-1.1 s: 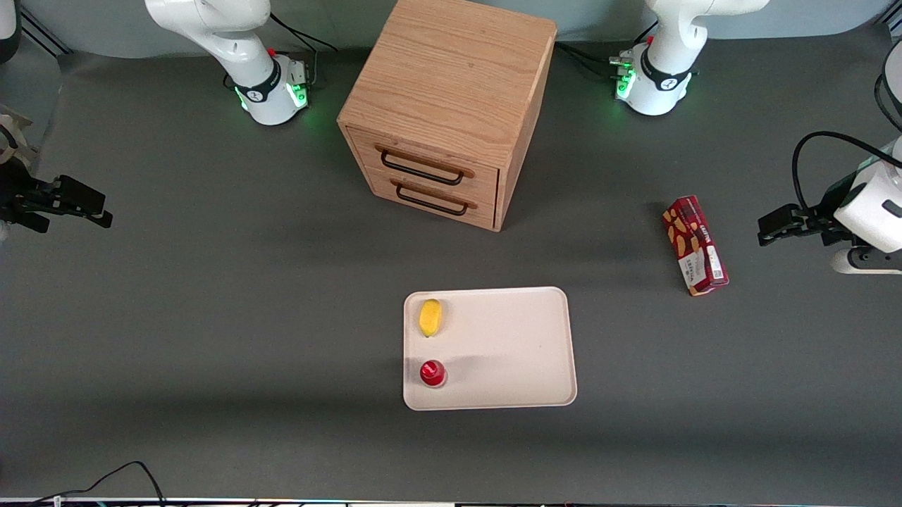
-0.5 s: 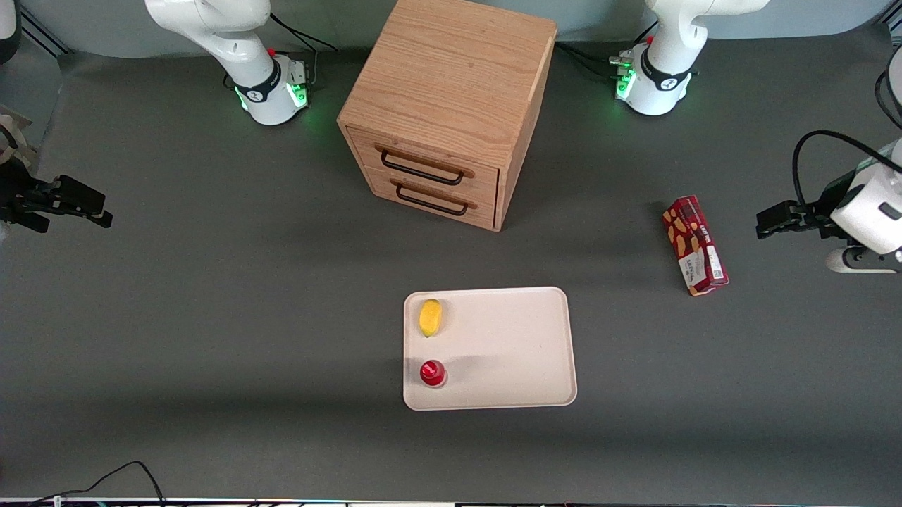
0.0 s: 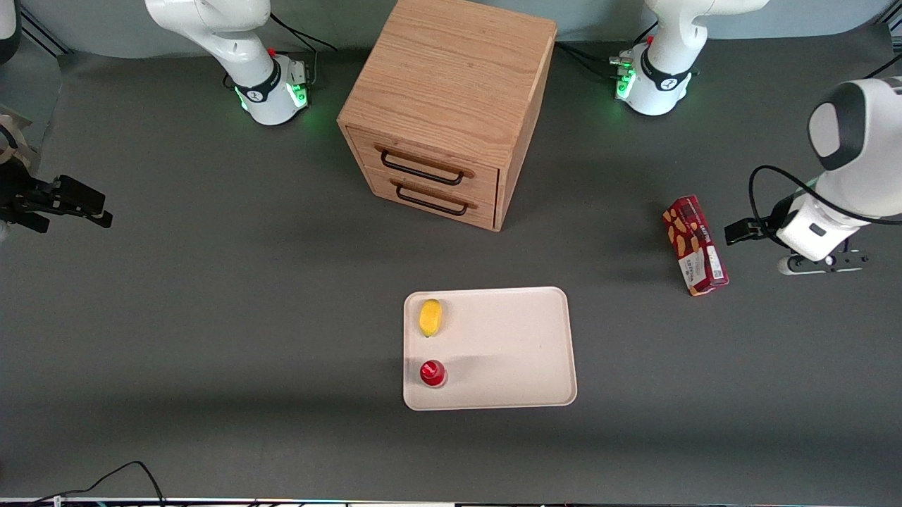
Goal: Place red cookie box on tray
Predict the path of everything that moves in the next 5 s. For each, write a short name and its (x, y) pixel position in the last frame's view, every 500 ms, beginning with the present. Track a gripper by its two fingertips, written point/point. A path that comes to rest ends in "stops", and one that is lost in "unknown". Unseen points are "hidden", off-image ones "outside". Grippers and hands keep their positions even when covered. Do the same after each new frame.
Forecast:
red cookie box: (695, 245) (695, 245) (695, 245) (702, 239) (731, 211) (709, 213) (579, 282) (545, 332) (540, 341) stops
gripper: (730, 241)/(776, 237) (701, 247)/(740, 241) (691, 257)/(719, 251) (703, 255)/(709, 254) (761, 211)/(768, 211) (711, 228)/(719, 226) (583, 299)/(590, 297) (554, 347)/(559, 345) (545, 359)/(550, 357) (539, 360)/(567, 350) (550, 324)/(594, 307)

